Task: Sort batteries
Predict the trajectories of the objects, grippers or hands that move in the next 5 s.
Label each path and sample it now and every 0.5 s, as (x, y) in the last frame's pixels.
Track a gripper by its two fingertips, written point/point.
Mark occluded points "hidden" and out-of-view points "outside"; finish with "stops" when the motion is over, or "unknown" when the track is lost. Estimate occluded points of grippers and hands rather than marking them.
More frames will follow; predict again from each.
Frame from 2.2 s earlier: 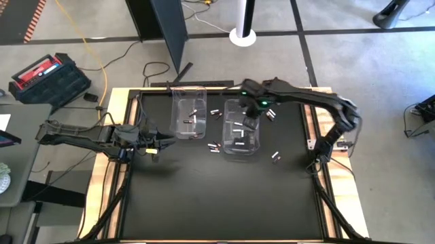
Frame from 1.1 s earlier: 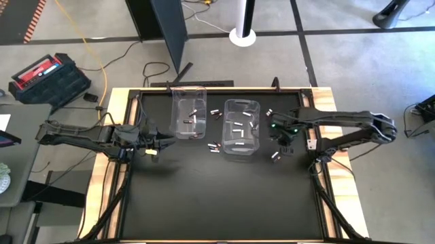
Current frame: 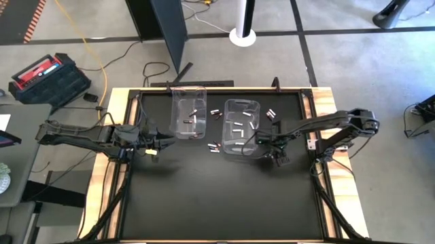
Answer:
right gripper: (271, 150)/(279, 150) (271, 153)/(279, 155) (272, 152)/(279, 156) (273, 153)/(278, 156) (274, 151)/(278, 154) (276, 144)/(280, 147) (265, 136)/(269, 139) (237, 134)/(241, 136) (237, 135)/(241, 135) stops

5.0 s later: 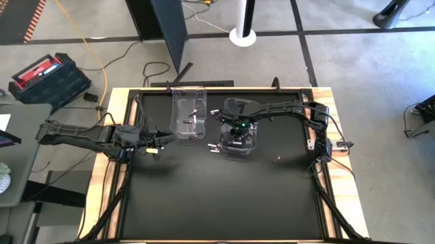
right gripper: (236, 137)/(240, 135) (235, 137)/(241, 135) (235, 136)/(241, 134) (235, 127)/(242, 128) (249, 121)/(256, 124) (278, 130)/(285, 133) (279, 146)/(286, 147) (279, 157)/(287, 157) (275, 158)/(282, 161) stops

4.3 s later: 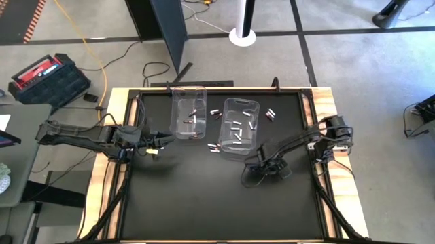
right gripper: (273, 158)/(280, 161) (275, 158)/(279, 161) (275, 158)/(279, 161) (281, 155)/(285, 157) (247, 140)/(251, 142) (214, 124)/(218, 126) (194, 125)/(198, 128) (194, 128)/(197, 131) (194, 127)/(198, 131) (207, 124)/(213, 130) (231, 122)/(237, 126)

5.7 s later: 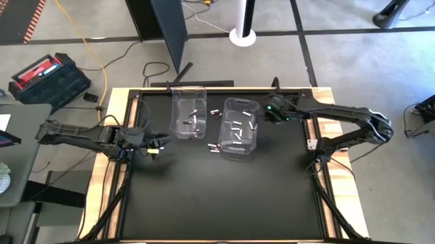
left gripper: (169, 134)/(171, 140) (169, 132)/(171, 138) (167, 128)/(169, 133) (162, 116)/(165, 121) (170, 115)/(176, 118) (170, 114)/(181, 113) (171, 116)/(180, 116) (172, 117)/(179, 117) (173, 117)/(177, 117) (172, 116)/(174, 116) (169, 120)/(172, 120)
right gripper: (264, 118)/(270, 122) (264, 117)/(270, 121) (264, 115)/(269, 119) (260, 115)/(265, 119) (259, 116)/(264, 121) (257, 118)/(262, 123) stops

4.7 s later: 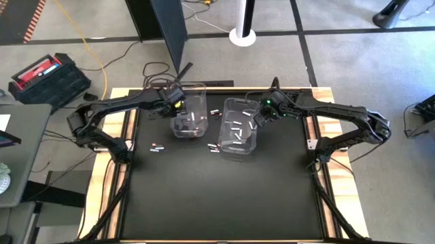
black and copper battery: (196, 129) (197, 139) (195, 163) (195, 184) (194, 196) stops
clear container with black batteries: (188, 110) (188, 122) (186, 145) (188, 171) (190, 186) stops
left gripper: (171, 115)/(173, 115) (169, 126)/(172, 126) (167, 153)/(170, 153) (168, 175)/(171, 175) (171, 187)/(173, 187) (171, 185)/(175, 186) (168, 178)/(176, 179) (164, 162)/(174, 164) (160, 146)/(172, 148) (163, 121)/(169, 127) (164, 106)/(165, 114)
right gripper: (256, 121)/(261, 125) (256, 121)/(261, 125) (256, 121)/(262, 126) (257, 122)/(262, 126) (257, 122)/(262, 127) (257, 122)/(262, 127) (259, 122)/(265, 126) (265, 120)/(271, 126) (271, 119)/(277, 125) (262, 119)/(270, 124) (251, 123)/(263, 125)

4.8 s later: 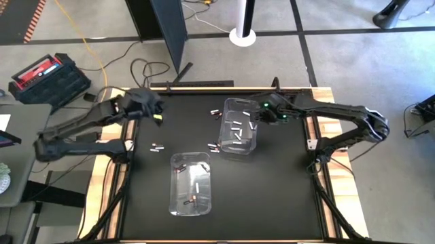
silver battery: (238, 136) (238, 136) (238, 136) (237, 138) (242, 139) (248, 148) (245, 174) (242, 200) (239, 204) stops
clear container with silver batteries: (239, 126) (239, 126) (239, 126) (238, 127) (241, 129) (247, 139) (250, 160) (253, 180) (251, 184) stops
left gripper: (162, 103)/(164, 113) (165, 110)/(167, 115) (166, 109)/(168, 114) (167, 108)/(169, 113) (167, 108)/(169, 113) (166, 109)/(168, 114) (164, 111)/(166, 116) (162, 113)/(164, 119) stops
right gripper: (252, 123)/(264, 124) (248, 125)/(261, 125) (251, 126)/(260, 127) (254, 127)/(257, 127) (257, 127)/(261, 127) (264, 138)/(268, 138) (267, 159)/(270, 159) (270, 181)/(273, 181) (267, 185)/(271, 185) (265, 186)/(271, 186) (263, 186)/(272, 185)

